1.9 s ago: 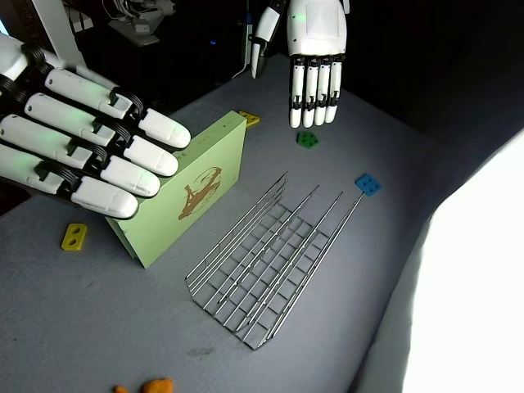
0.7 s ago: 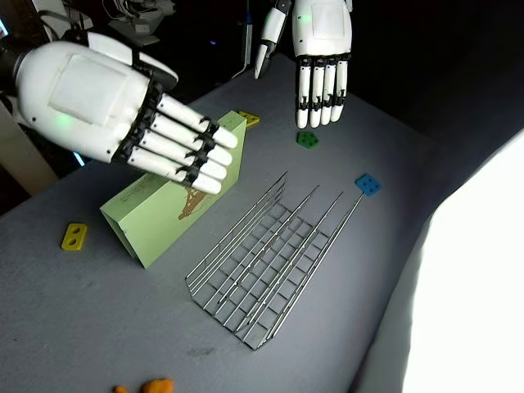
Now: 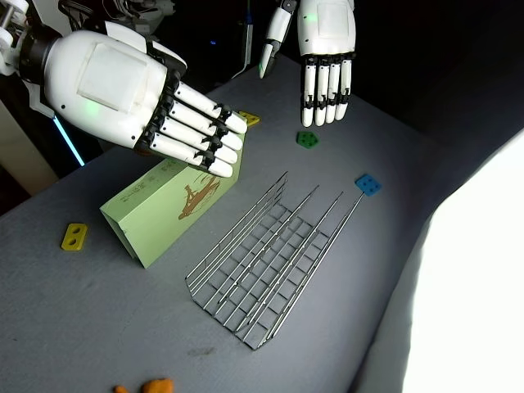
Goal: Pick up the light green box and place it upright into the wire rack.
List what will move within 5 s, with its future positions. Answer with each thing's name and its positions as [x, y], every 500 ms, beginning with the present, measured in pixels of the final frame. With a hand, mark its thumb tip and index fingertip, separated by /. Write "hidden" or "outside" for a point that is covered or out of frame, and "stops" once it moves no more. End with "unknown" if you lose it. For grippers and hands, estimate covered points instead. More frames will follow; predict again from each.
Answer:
left robot hand: [182, 77]/[246, 128] [179, 82]/[246, 128] [169, 98]/[246, 131] [166, 120]/[252, 140] [170, 145]/[257, 161] [172, 152]/[260, 165] [173, 152]/[260, 165] [173, 152]/[260, 166] [173, 152]/[260, 166] [173, 152]/[260, 166] [180, 154]/[218, 162]

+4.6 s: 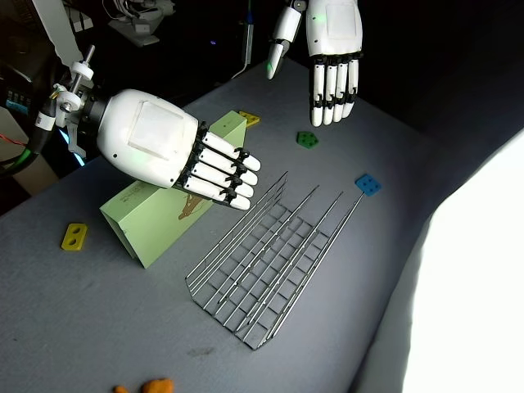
light green box: [177, 188] [170, 186] [173, 169] [181, 155] [208, 161] [233, 190] [244, 203] [255, 215] [256, 220] [254, 227] [253, 228]
left robot hand: [173, 152]/[260, 166] [182, 154]/[207, 161] [183, 132]/[210, 140] [190, 111]/[219, 121] [220, 107]/[249, 119] [249, 142]/[277, 152] [257, 163]/[284, 172] [266, 184]/[292, 192] [268, 193]/[291, 200] [264, 199]/[287, 205] [264, 201]/[287, 206]

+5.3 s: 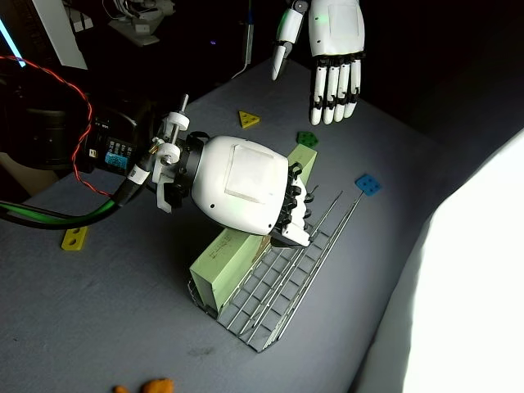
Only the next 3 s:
left robot hand: [264, 201]/[287, 206] [258, 197]/[306, 207] [252, 193]/[326, 207] [248, 180]/[329, 198] [224, 152]/[318, 172] [132, 171]/[242, 203] [148, 145]/[180, 190]
right robot hand: [273, 79]/[315, 124] [274, 79]/[317, 124] [275, 79]/[318, 124] [275, 80]/[318, 125] [273, 79]/[318, 125] [273, 79]/[317, 122] [272, 79]/[309, 106]

